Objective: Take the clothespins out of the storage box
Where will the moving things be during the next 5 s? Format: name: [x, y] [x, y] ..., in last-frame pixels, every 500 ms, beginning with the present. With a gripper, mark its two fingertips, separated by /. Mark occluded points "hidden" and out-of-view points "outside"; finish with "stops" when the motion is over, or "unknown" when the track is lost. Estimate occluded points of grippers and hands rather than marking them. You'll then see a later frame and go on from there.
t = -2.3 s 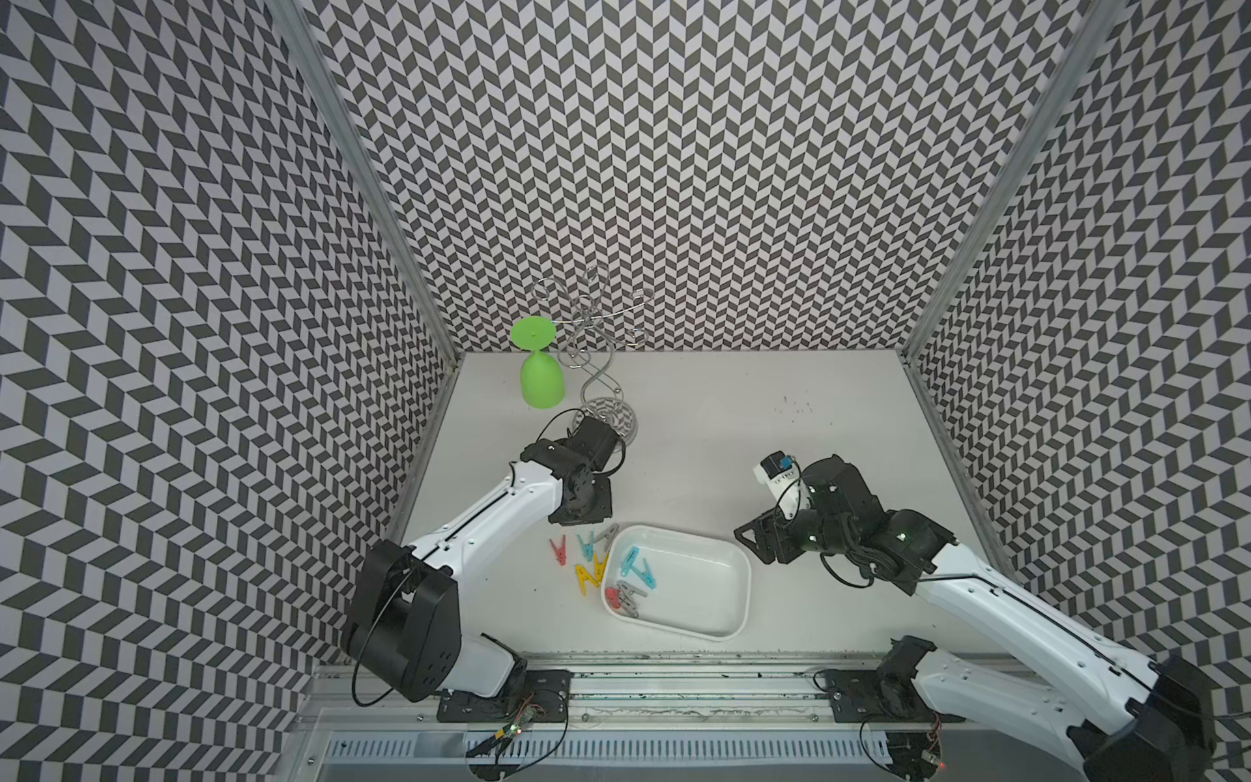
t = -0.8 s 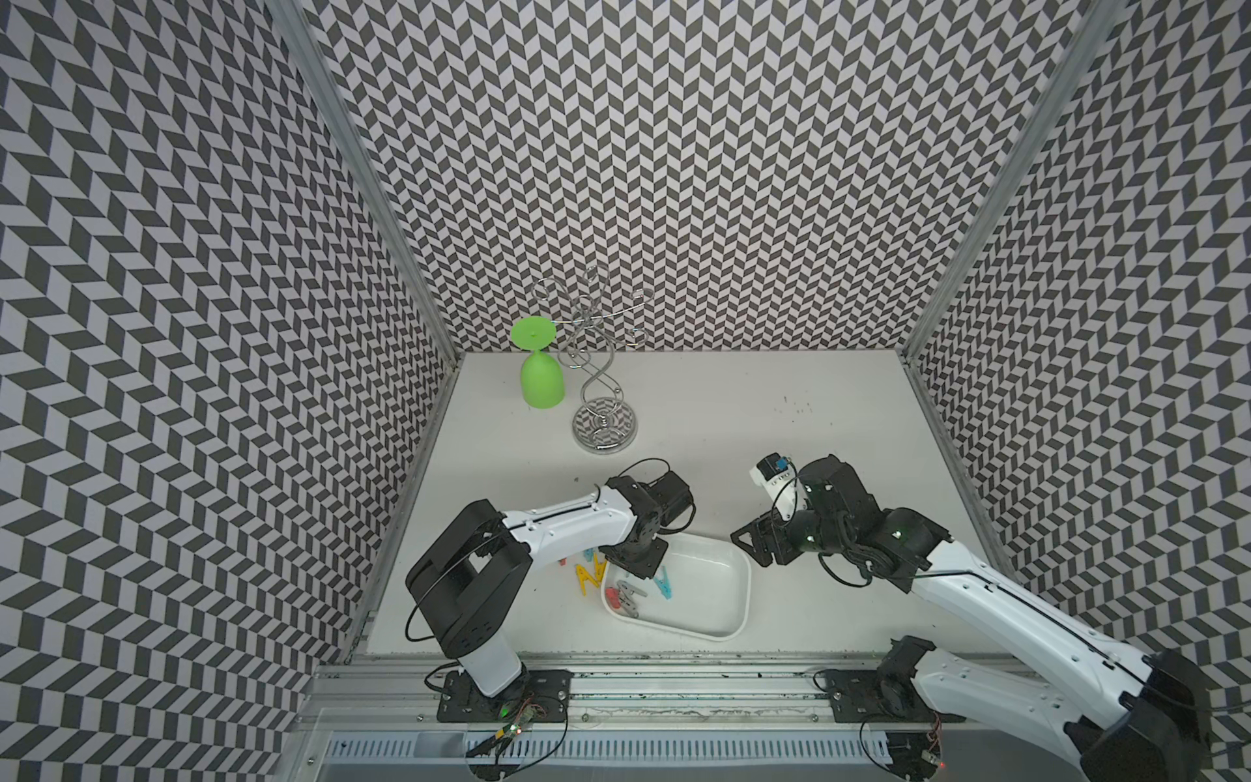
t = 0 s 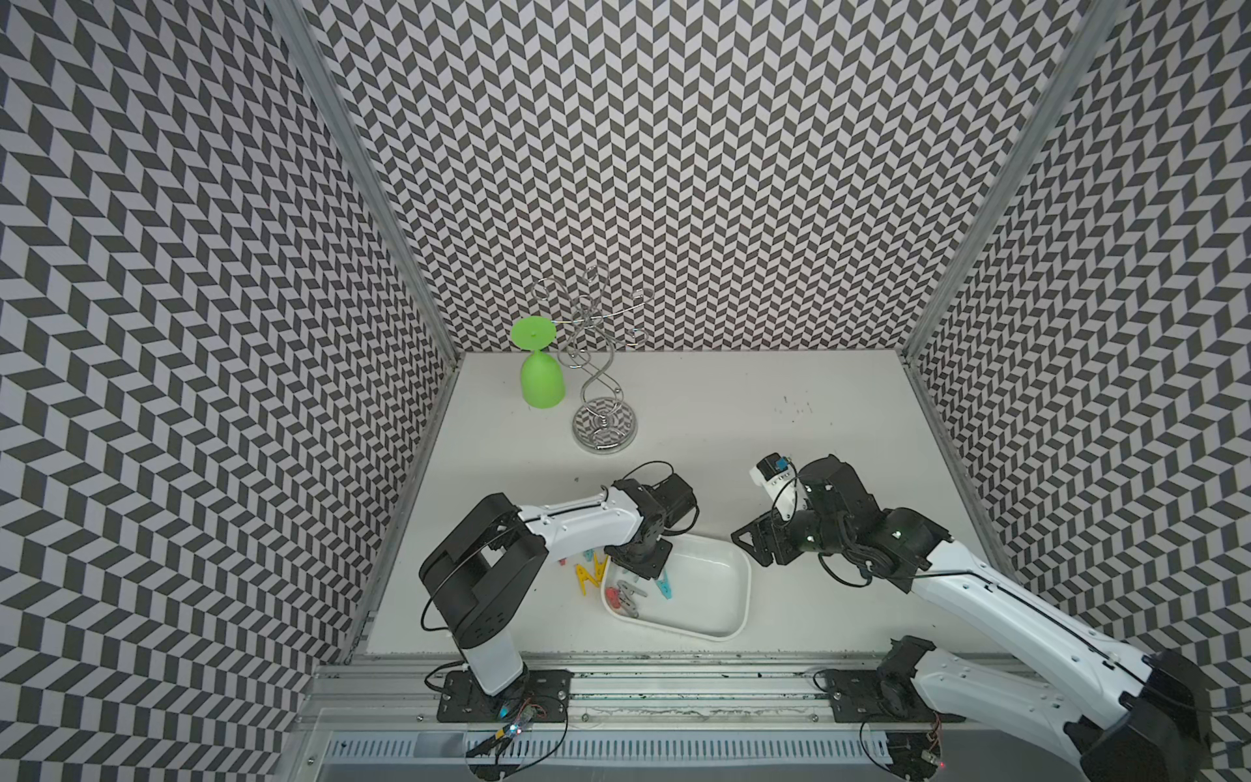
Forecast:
teal clothespin: [663, 581] [663, 581] [663, 581] [663, 581] [663, 581] [663, 581] [663, 581] [663, 581] [665, 581] [663, 569] [634, 549]
robot's left gripper: [632, 563]/[646, 570] [639, 550]/[648, 554] [581, 510]/[591, 510] [572, 520]/[583, 519] [584, 495]/[598, 494] [629, 493]/[643, 497] [656, 532]/[670, 538] [663, 563]/[677, 570] [664, 570]/[674, 575] [674, 560]/[676, 561] [640, 491]/[642, 492]

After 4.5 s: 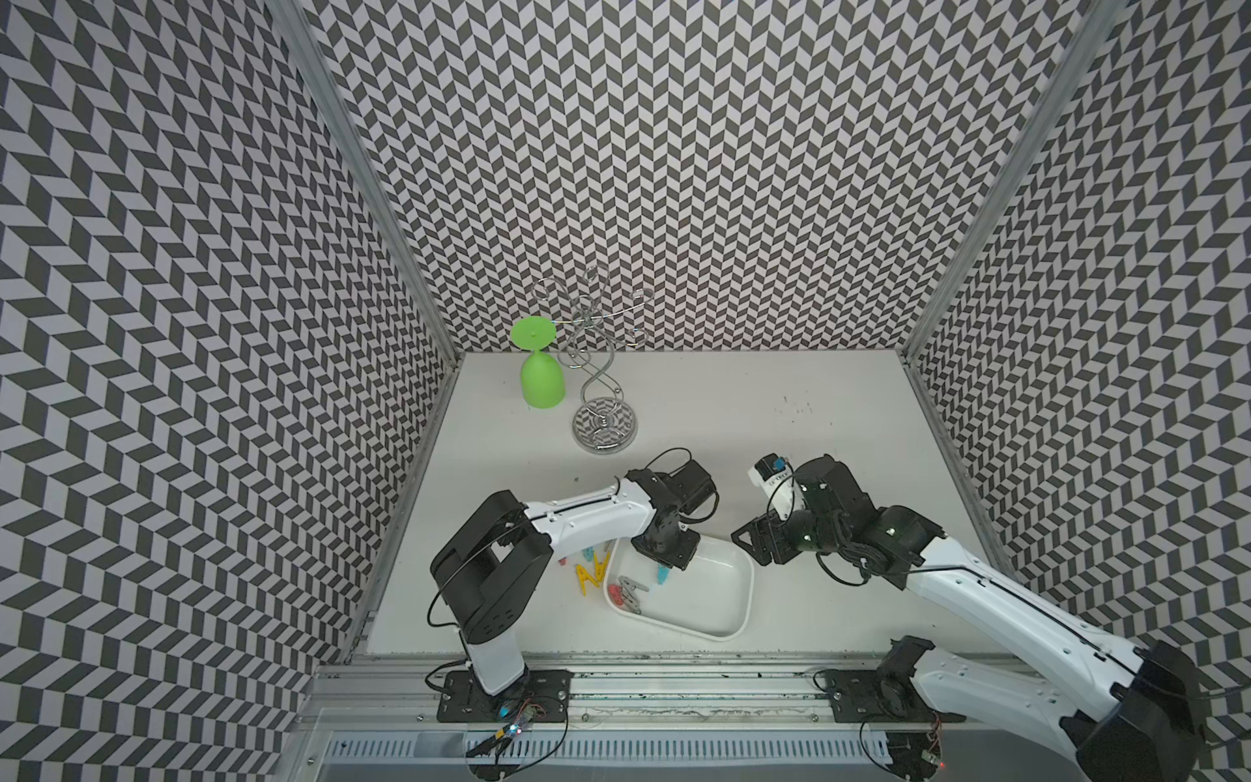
teal clothespin: [663, 569] [634, 549] [606, 528] [594, 520] [594, 520] hidden hidden hidden hidden [594, 520] [594, 520]
robot's left gripper: [674, 560]/[676, 561] [640, 491]/[642, 492] [603, 501]/[605, 501] [598, 501]/[608, 503] [613, 492]/[626, 496] [660, 534]/[673, 545] [671, 552]/[683, 566] [662, 550]/[676, 563] [622, 492]/[641, 497] [610, 478]/[630, 481] [602, 475]/[622, 477]
robot's right gripper: [733, 537]/[762, 521] [733, 538]/[761, 522] [734, 538]/[762, 522] [734, 539]/[762, 524] [734, 540]/[762, 524] [731, 543]/[758, 526] [732, 543]/[759, 526] [727, 548]/[750, 531] [680, 593]/[692, 564] [649, 613]/[657, 586] [641, 602]/[645, 589]

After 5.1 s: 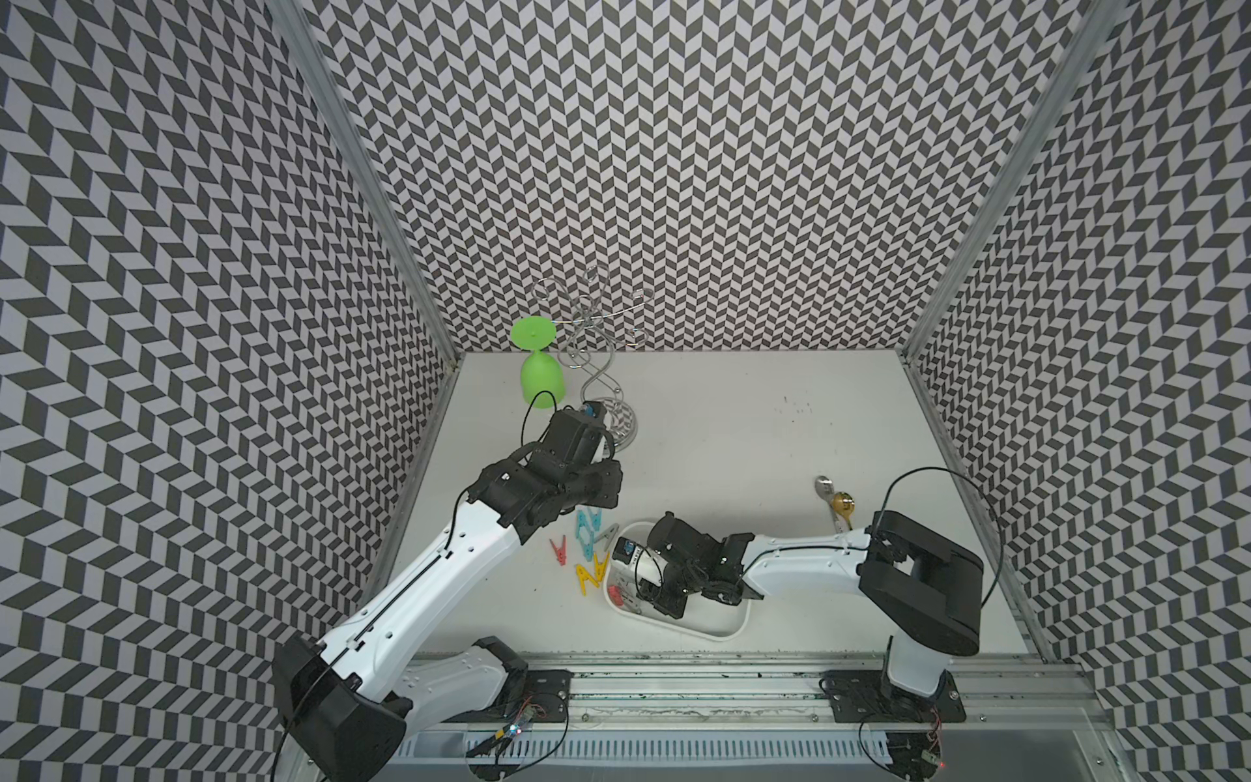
gray clothespin: [633, 585] hidden hidden hidden [629, 487] [629, 499] stops
robot's left gripper: [600, 474]/[620, 476] [596, 471]/[616, 473] [596, 471]/[616, 473] [596, 470]/[616, 471] [587, 465]/[607, 466] [582, 466]/[602, 466] [573, 467]/[594, 467] [565, 470]/[586, 469] [562, 473]/[583, 472] stops
robot's right gripper: [638, 598]/[642, 586] [629, 594]/[637, 571] [626, 589]/[630, 578] [637, 564]/[638, 561] [633, 478]/[636, 476] [633, 501]/[638, 496] [631, 504]/[641, 493] [633, 553]/[639, 532] [631, 609]/[630, 579] [617, 617]/[615, 586] [615, 612]/[614, 593]

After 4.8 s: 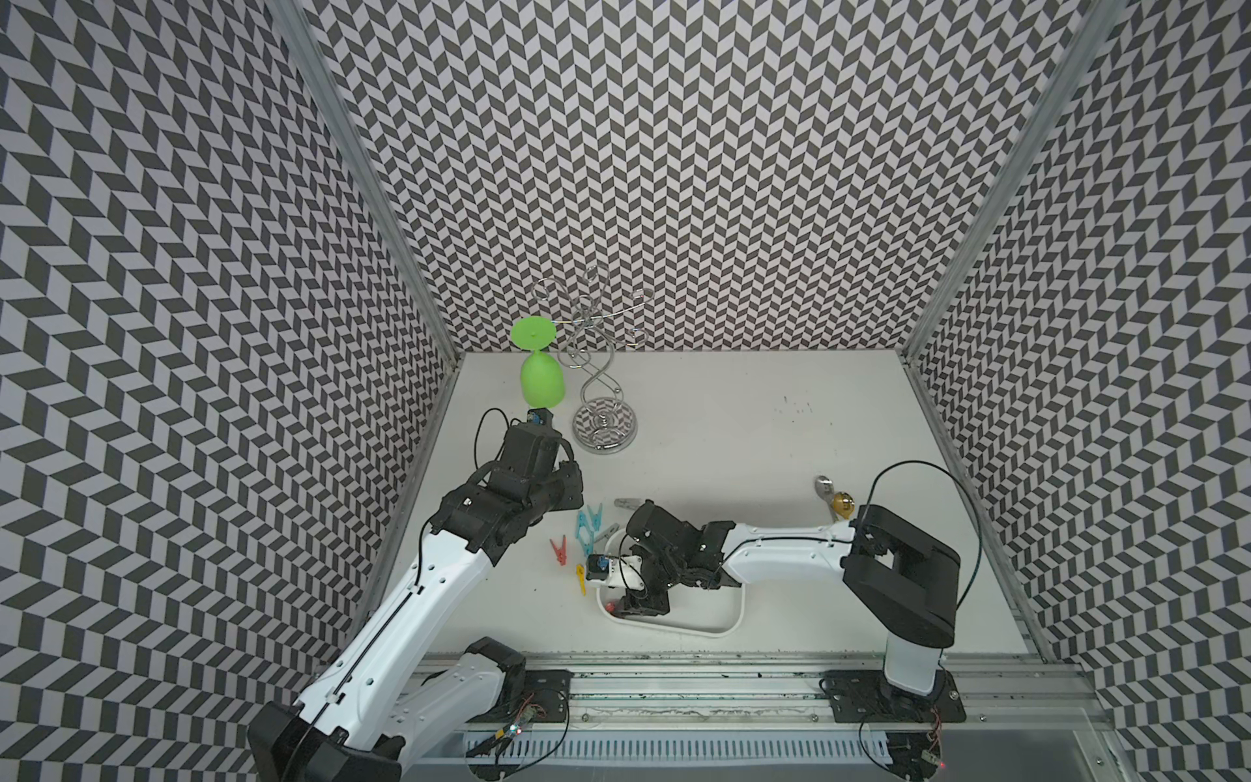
gray clothespin: hidden hidden hidden [698, 602] [698, 602] [698, 602] [694, 579] [680, 494] stops
robot's left gripper: [559, 477]/[579, 475] [557, 480]/[578, 478] [558, 479]/[579, 476] [558, 479]/[579, 476] [559, 478]/[579, 476] [559, 478]/[579, 476] [559, 478]/[579, 475] [555, 466]/[585, 466] [557, 466]/[592, 472] [565, 463]/[600, 472] [628, 488]/[655, 508]
robot's right gripper: [613, 615]/[611, 588] [615, 611]/[614, 594] [615, 602]/[615, 597] [630, 573]/[634, 557] [672, 587]/[685, 568] [687, 601]/[699, 585] [679, 577]/[684, 571] [671, 475]/[677, 471] [663, 493]/[670, 488] [676, 490]/[689, 483] [687, 487]/[702, 477]

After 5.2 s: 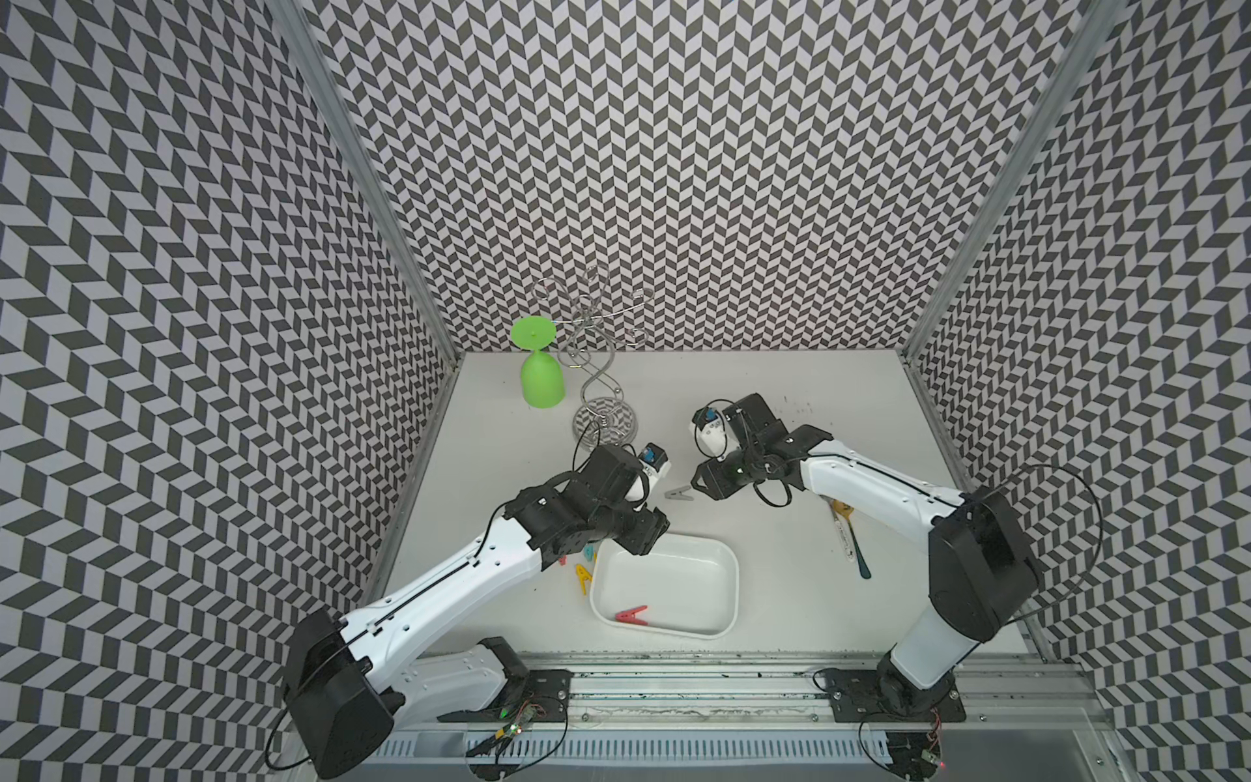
white storage box: [665, 581] [665, 583] [665, 592] [667, 598] stops
robot's left gripper: [642, 509]/[668, 527] [636, 580]/[666, 594] [639, 617]/[662, 630] [628, 619]/[647, 631] [629, 616]/[632, 618] [645, 574]/[646, 574] [630, 596]/[644, 603] [636, 604]/[645, 608] stops
robot's right gripper: [692, 485]/[708, 475] [705, 480]/[724, 467] [715, 484]/[734, 471] stops

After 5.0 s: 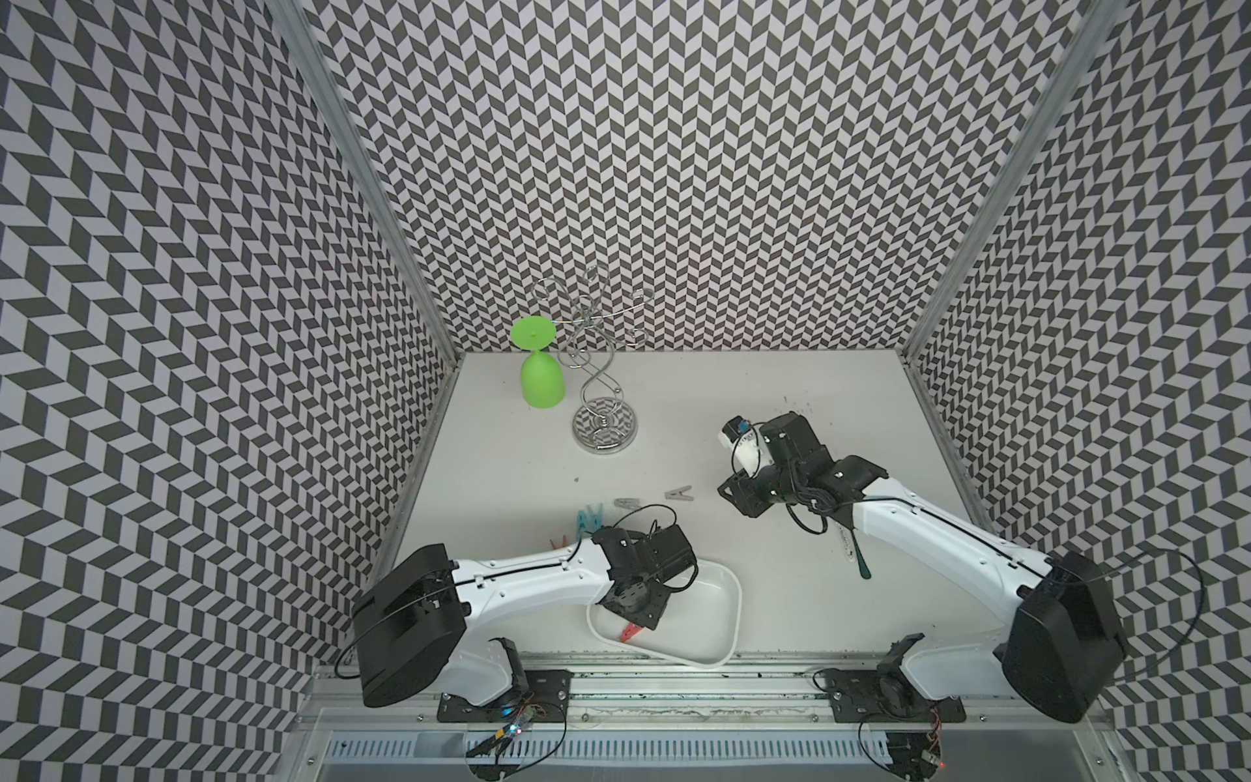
red clothespin: [633, 628] [631, 630] [635, 624] [643, 610] hidden [656, 510] stops
robot's left gripper: [636, 606]/[645, 611] [633, 613]/[642, 617] [632, 617]/[637, 620] [662, 573]/[665, 574] [651, 498]/[653, 499] [654, 500]/[656, 501] [652, 491]/[667, 497] [609, 433]/[638, 440] [547, 423]/[593, 434] [513, 436]/[561, 443] [507, 431]/[557, 438]
robot's right gripper: [719, 492]/[736, 479] [719, 493]/[736, 480] [719, 493]/[735, 480] [719, 493]/[735, 480] [721, 488]/[741, 474] [746, 475]/[775, 465] [765, 448]/[799, 445] [790, 417]/[835, 416] [819, 429]/[869, 430] [824, 441]/[873, 442] [815, 443]/[863, 439]

